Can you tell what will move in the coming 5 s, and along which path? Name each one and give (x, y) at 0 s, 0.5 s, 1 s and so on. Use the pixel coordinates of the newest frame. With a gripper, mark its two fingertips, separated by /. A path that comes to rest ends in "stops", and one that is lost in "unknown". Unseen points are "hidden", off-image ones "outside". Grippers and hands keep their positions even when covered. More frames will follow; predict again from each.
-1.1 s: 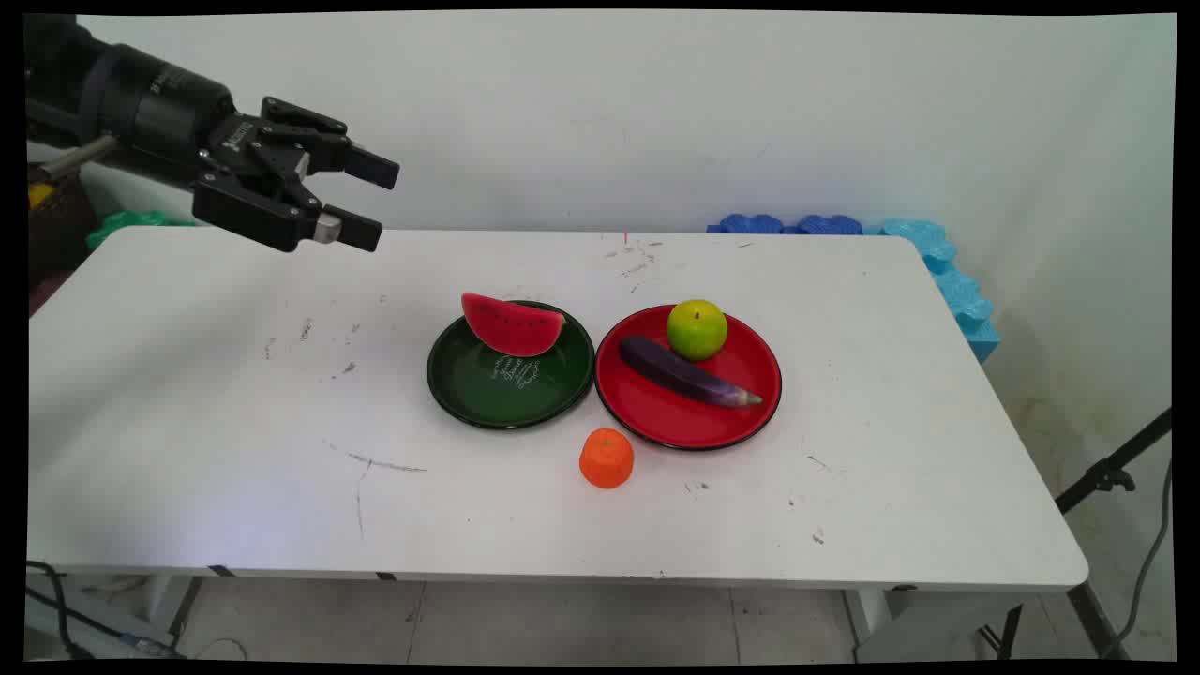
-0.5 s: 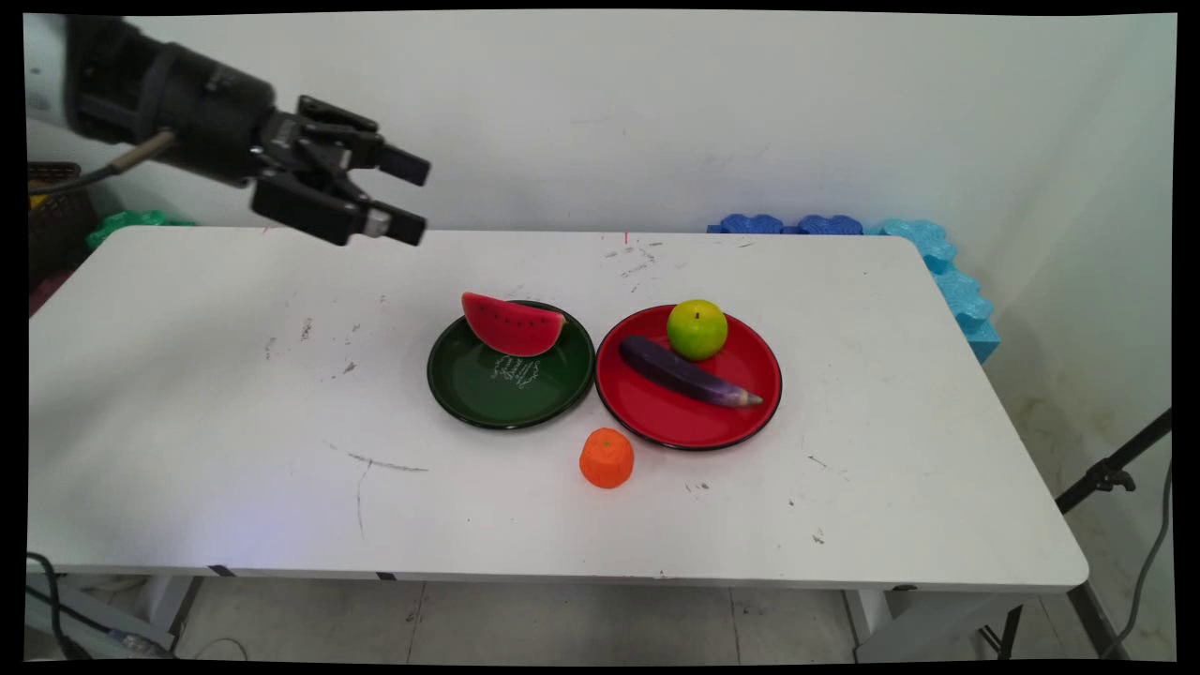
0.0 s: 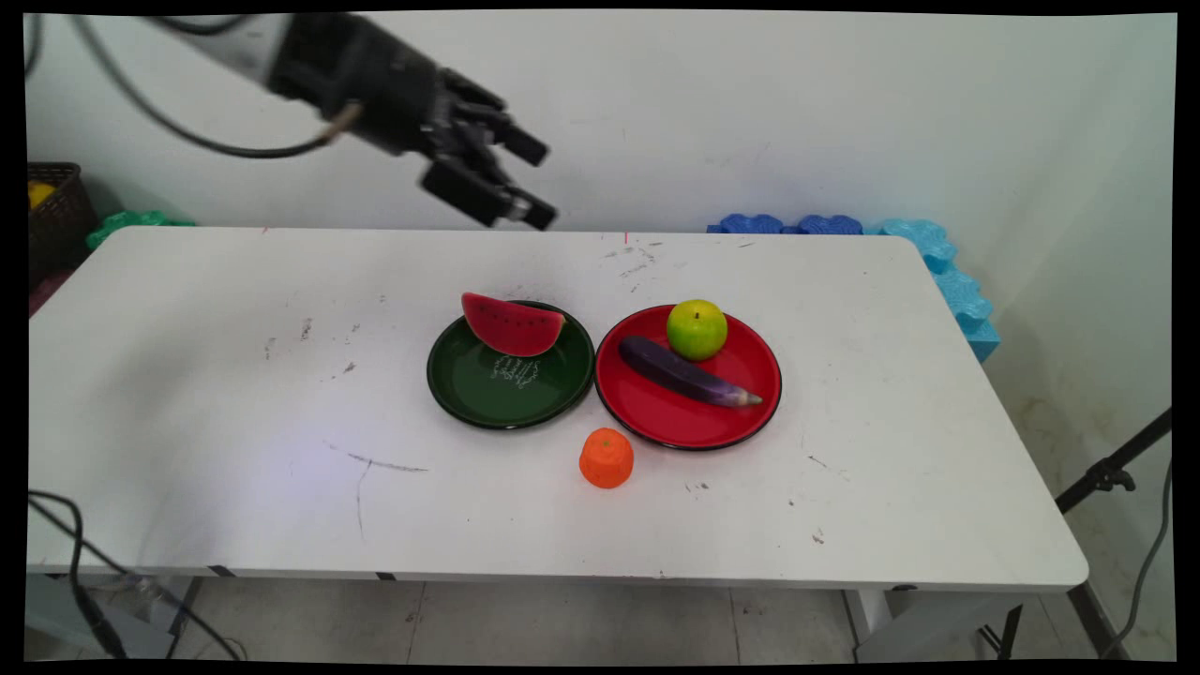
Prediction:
purple eggplant: (684, 375) (684, 375) (684, 375) (684, 375) (684, 375) (684, 377) (682, 382) (679, 377) (673, 360) (655, 341) (612, 369)
black robot gripper: (551, 219)/(544, 156) (615, 274)/(621, 210) (670, 326)/(690, 263) (669, 359)/(703, 302) (666, 388)/(714, 337) (682, 394)/(719, 363) (698, 403)/(720, 388) (700, 400)/(719, 385) (696, 377)/(714, 361) (687, 348)/(702, 331) (650, 371)/(665, 354)

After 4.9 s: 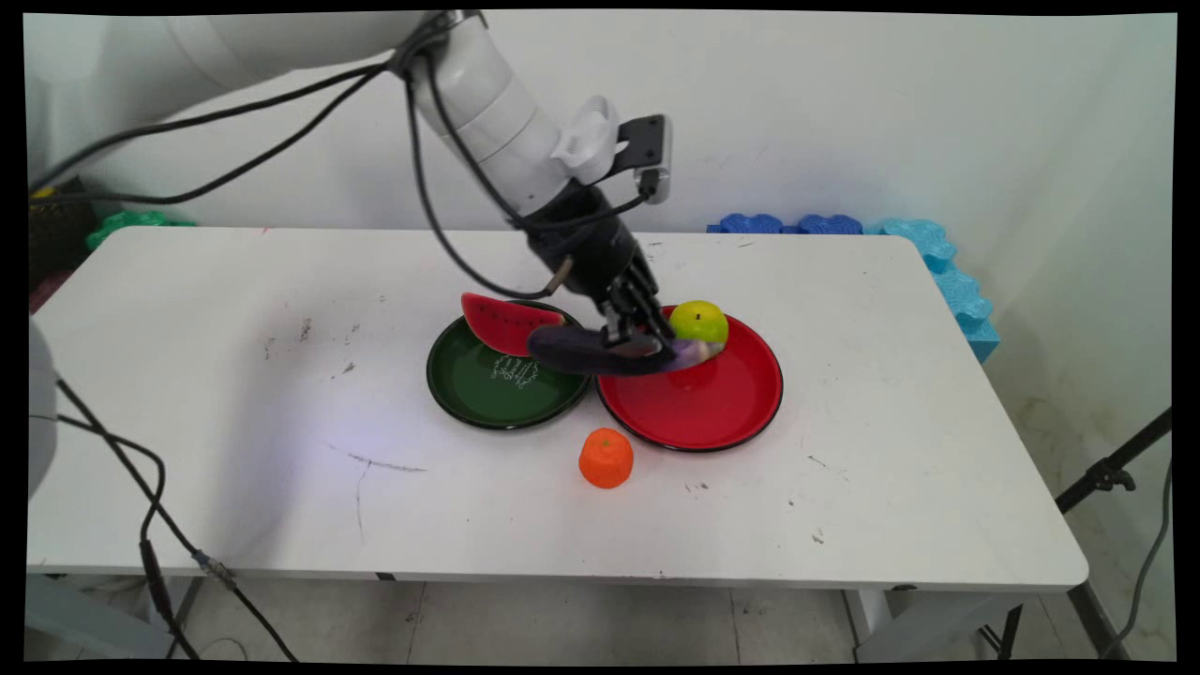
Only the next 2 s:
purple eggplant: (619, 352) (595, 416) (583, 472) (585, 494) (585, 502)
black robot gripper: (656, 354)/(671, 337) (632, 418)/(648, 398) (617, 472)/(636, 452) (617, 494)/(636, 473) (615, 502)/(634, 482)

